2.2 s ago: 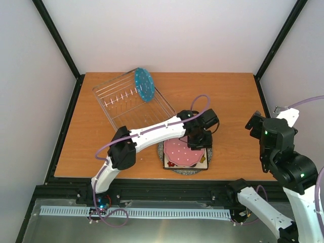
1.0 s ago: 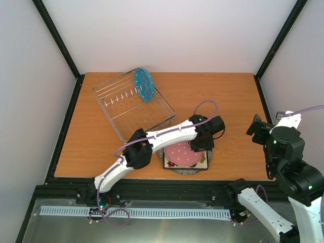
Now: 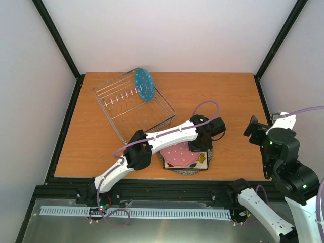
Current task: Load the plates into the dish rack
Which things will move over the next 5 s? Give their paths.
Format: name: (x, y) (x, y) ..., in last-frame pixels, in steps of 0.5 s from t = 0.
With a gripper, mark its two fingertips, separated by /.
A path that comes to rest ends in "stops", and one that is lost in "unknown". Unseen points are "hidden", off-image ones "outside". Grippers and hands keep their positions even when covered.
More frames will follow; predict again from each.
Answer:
pink polka-dot plate: (180, 150) (183, 149) (186, 142) (186, 141) (186, 139) (186, 133) (179, 120) (159, 94) (142, 79) (140, 76) (139, 76)
robot's left gripper: (199, 151)/(200, 151) (203, 147)/(204, 147) (204, 136)/(205, 135) (203, 127)/(203, 127) (198, 129)/(198, 129) (196, 122)/(197, 122) (188, 108)/(188, 108) (164, 84)/(164, 83) (144, 68)/(144, 68) (141, 67)/(141, 67) (140, 67)/(140, 67)
robot's right gripper: (253, 116)/(279, 124) (248, 117)/(274, 125) (232, 117)/(256, 122) (224, 128)/(242, 136) (221, 128)/(240, 136) (217, 128)/(235, 135) (215, 127)/(233, 134) (214, 125)/(233, 132) (213, 122)/(232, 129) (210, 117)/(229, 125) (208, 115)/(227, 122)

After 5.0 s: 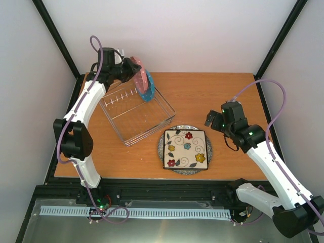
pink polka-dot plate: (139, 75) (139, 79) (139, 82) (139, 86) stops
robot's left gripper: (140, 67)/(140, 67) (139, 69)/(140, 69) (139, 73)/(139, 73) (139, 78)/(139, 77) (140, 78)/(140, 78) (143, 77)/(143, 77) (143, 80)/(143, 79) (143, 82)/(148, 77) (131, 75)/(140, 67) (145, 124)/(158, 121) (149, 151)/(161, 151)
robot's right gripper: (208, 115)/(227, 122) (208, 114)/(227, 121) (208, 114)/(227, 120) (208, 114)/(227, 120) (208, 114)/(228, 120) (209, 113)/(228, 120) (209, 113)/(228, 120) (209, 113)/(229, 120) (207, 114)/(226, 120) (201, 136)/(213, 144) (202, 138)/(210, 143)

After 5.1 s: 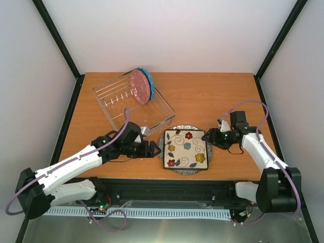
robot's left gripper: (148, 152)/(161, 152) (155, 154)/(167, 154) (161, 149)/(173, 149) (164, 149)/(175, 150) (165, 149)/(176, 150) (166, 150)/(177, 150) (168, 149)/(178, 150) (172, 149)/(181, 150) (176, 148)/(184, 149) stops
robot's right gripper: (202, 139)/(211, 143) (204, 142)/(210, 145) (203, 145)/(209, 149) (202, 147)/(207, 149) (204, 149)/(206, 150) (205, 148)/(205, 148) (204, 148)/(204, 148) (203, 149)/(204, 150) (200, 147)/(202, 148) (197, 147)/(198, 148) (203, 148)/(203, 148)

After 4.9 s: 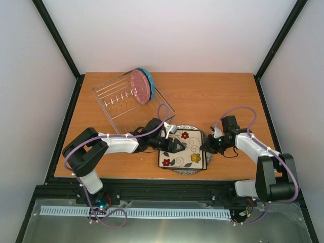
square floral plate: (181, 149) (186, 147) (187, 148) (191, 146) (194, 144) (195, 144) (195, 144) (195, 144) (196, 144) stops
robot's left gripper: (176, 147)/(184, 148) (167, 142)/(179, 143) (152, 153)/(164, 154) (151, 152)/(163, 152) (152, 152)/(164, 153) (164, 148)/(173, 148) (169, 152)/(178, 151) (175, 152)/(182, 150) (179, 151)/(182, 150) (184, 149)/(184, 149) (182, 148)/(182, 148)
robot's right gripper: (201, 149)/(202, 149) (207, 146)/(208, 147) (207, 147)/(208, 148) (212, 145)/(213, 145) (216, 142)/(216, 142) (215, 142)/(216, 142) (215, 142)/(216, 142) (215, 142)/(216, 142) (216, 143)/(217, 143) (218, 143)/(218, 143) (220, 131)/(223, 134)

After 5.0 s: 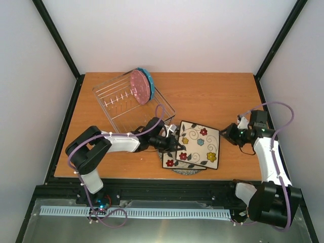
square floral plate: (198, 145) (189, 136) (179, 122) (169, 109) (165, 104) (165, 107) (165, 106) (164, 100) (155, 91) (147, 84) (142, 79)
robot's left gripper: (182, 148)/(183, 148) (177, 141)/(177, 141) (180, 131)/(180, 131) (152, 112)/(152, 111) (148, 118)/(148, 118) (147, 118)/(147, 117) (148, 117)/(148, 117) (143, 114)/(144, 113) (125, 103)/(129, 98) (107, 106)/(116, 97) (97, 113)/(107, 104)
robot's right gripper: (220, 133)/(223, 135) (219, 123)/(225, 129) (221, 115)/(228, 123) (214, 101)/(219, 109) (191, 92)/(196, 94) (184, 103)/(189, 105) (178, 108)/(179, 109) (176, 101)/(177, 101) (172, 86)/(173, 86) (148, 84)/(149, 83) (146, 75)/(147, 74)

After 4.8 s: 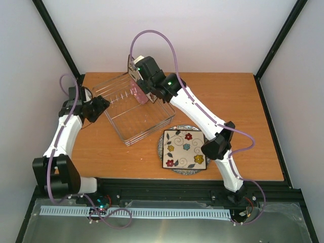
pink polka-dot plate: (140, 87) (140, 87) (140, 87) (140, 87) (140, 87) hidden (147, 88) (147, 88) (147, 88) hidden hidden
wire dish rack: (134, 106) (134, 106) (134, 106) (134, 106) (134, 106) (137, 106) (141, 107) stops
robot's left gripper: (100, 112)/(109, 103) (90, 113)/(97, 105) (94, 105)/(99, 100) (97, 102)/(100, 99) (99, 101)/(99, 100) (102, 99)/(102, 99) (108, 98)/(108, 98) (109, 101)/(111, 100) (109, 104)/(115, 100) (94, 97)/(101, 91) (93, 100)/(101, 93)

